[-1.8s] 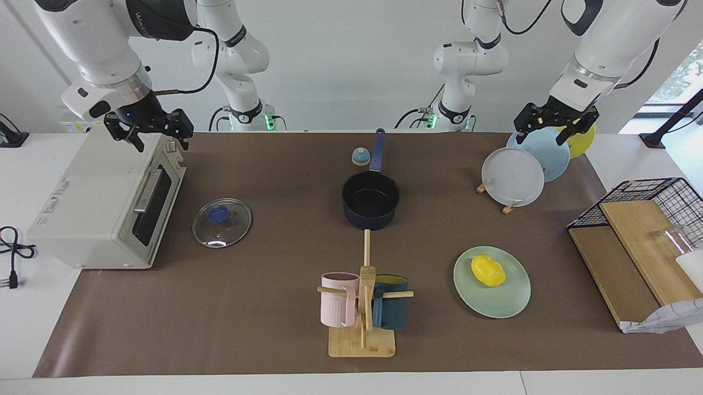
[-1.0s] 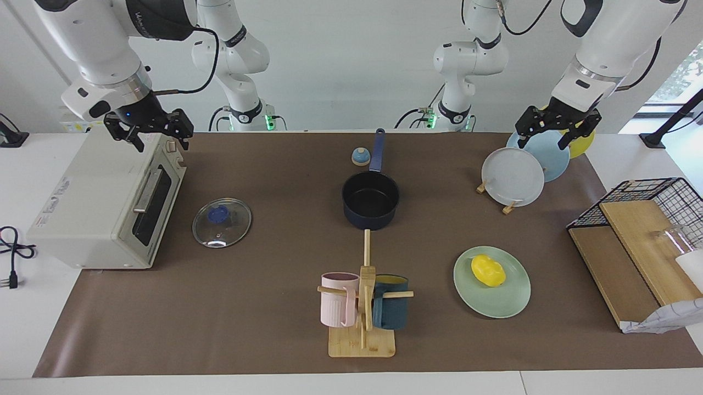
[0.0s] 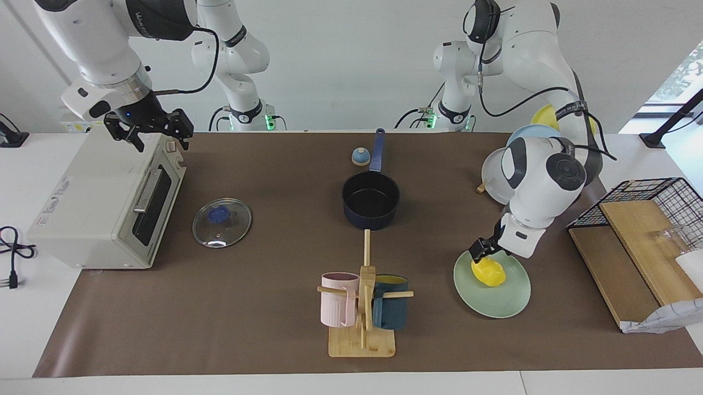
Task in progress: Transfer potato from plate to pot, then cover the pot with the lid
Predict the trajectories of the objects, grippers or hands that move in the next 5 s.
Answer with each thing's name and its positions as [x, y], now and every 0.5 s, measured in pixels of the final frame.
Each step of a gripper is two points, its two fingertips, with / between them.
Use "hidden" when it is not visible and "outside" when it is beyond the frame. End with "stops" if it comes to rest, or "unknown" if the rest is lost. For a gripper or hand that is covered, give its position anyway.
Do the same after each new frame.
yellow potato: [488, 270] [488, 270] [488, 270] [491, 269] [497, 258] [445, 196] [389, 181] [374, 191] [370, 194] stops
robot's left gripper: [478, 260]/[507, 252] [478, 273]/[505, 262] [475, 277]/[501, 265] [479, 276]/[497, 267] [490, 263]/[509, 254] [428, 186]/[450, 180] [369, 182]/[389, 178] [360, 192]/[380, 189] [359, 196]/[379, 194] stops
robot's right gripper: [143, 149]/[185, 147] [143, 149]/[185, 147] [143, 149]/[185, 147] [143, 149]/[185, 147] [143, 149]/[185, 147] [143, 149]/[185, 147] [143, 149]/[185, 147] [147, 154]/[188, 151] [167, 194]/[206, 190] [193, 222]/[228, 216] [202, 222]/[234, 215]

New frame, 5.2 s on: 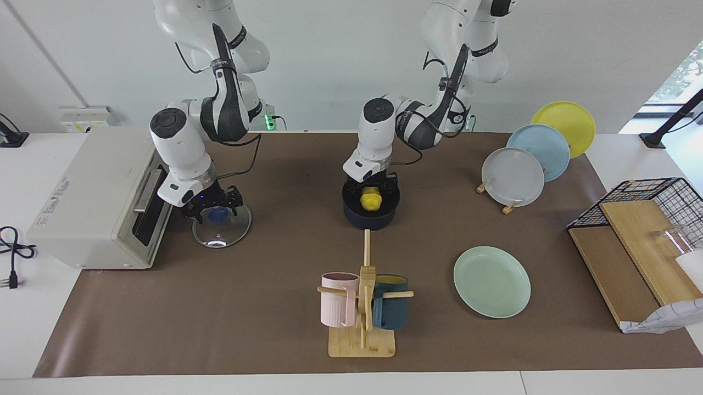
glass lid with blue knob: [222, 223] [222, 223] [222, 223] [222, 223] [222, 223] [220, 223] [222, 221] [226, 217] [275, 202] [333, 184] [358, 182]
robot's left gripper: [356, 197]/[384, 197] [375, 190]/[405, 190] [439, 179]/[474, 176] [511, 157]/[548, 156] [519, 135]/[558, 134] [516, 139]/[554, 138] stops
robot's right gripper: [202, 221]/[234, 214] [203, 222]/[235, 215] [206, 223]/[237, 216] [200, 222]/[230, 215] [200, 221]/[230, 214] [206, 221]/[229, 215] [208, 221]/[229, 216] [208, 217]/[231, 211] [264, 196]/[287, 193] [324, 174]/[346, 174] [351, 175]/[373, 175]

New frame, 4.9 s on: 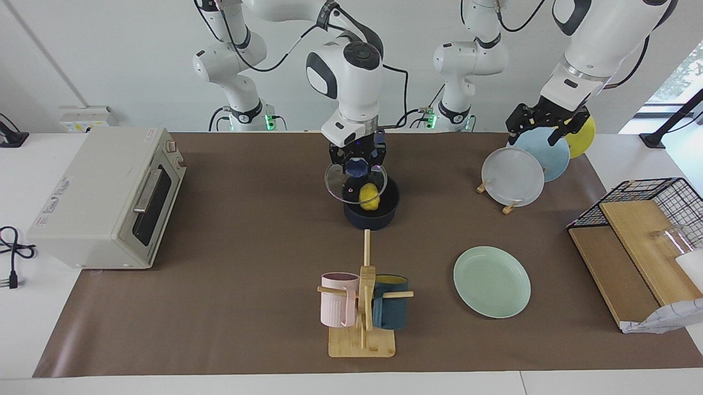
glass lid with blue knob: [356, 180] [366, 188] [369, 190] stops
robot's right gripper: [347, 173]/[369, 173] [356, 180]/[377, 181] [360, 185]/[381, 185] [360, 187]/[381, 188] [361, 188]/[382, 188] [361, 188]/[382, 189] [361, 188]/[382, 189] [358, 188]/[383, 189] [342, 185]/[374, 187] [266, 175]/[303, 176] [206, 161]/[246, 161]

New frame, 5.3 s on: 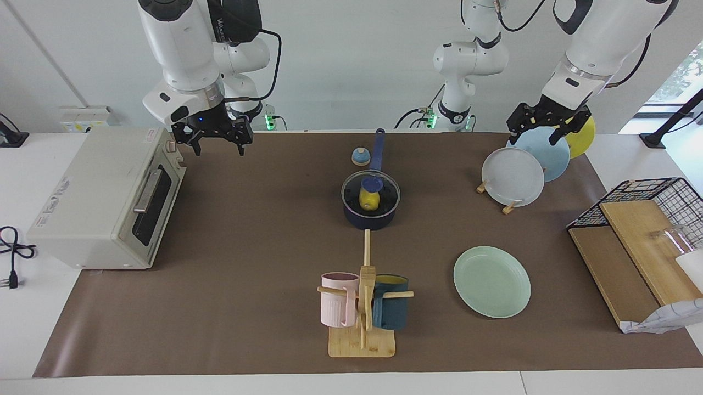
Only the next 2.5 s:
robot's right gripper: [196, 148]/[236, 149] [165, 144]/[206, 145] [159, 145]/[200, 145] [161, 145]/[201, 143] stops

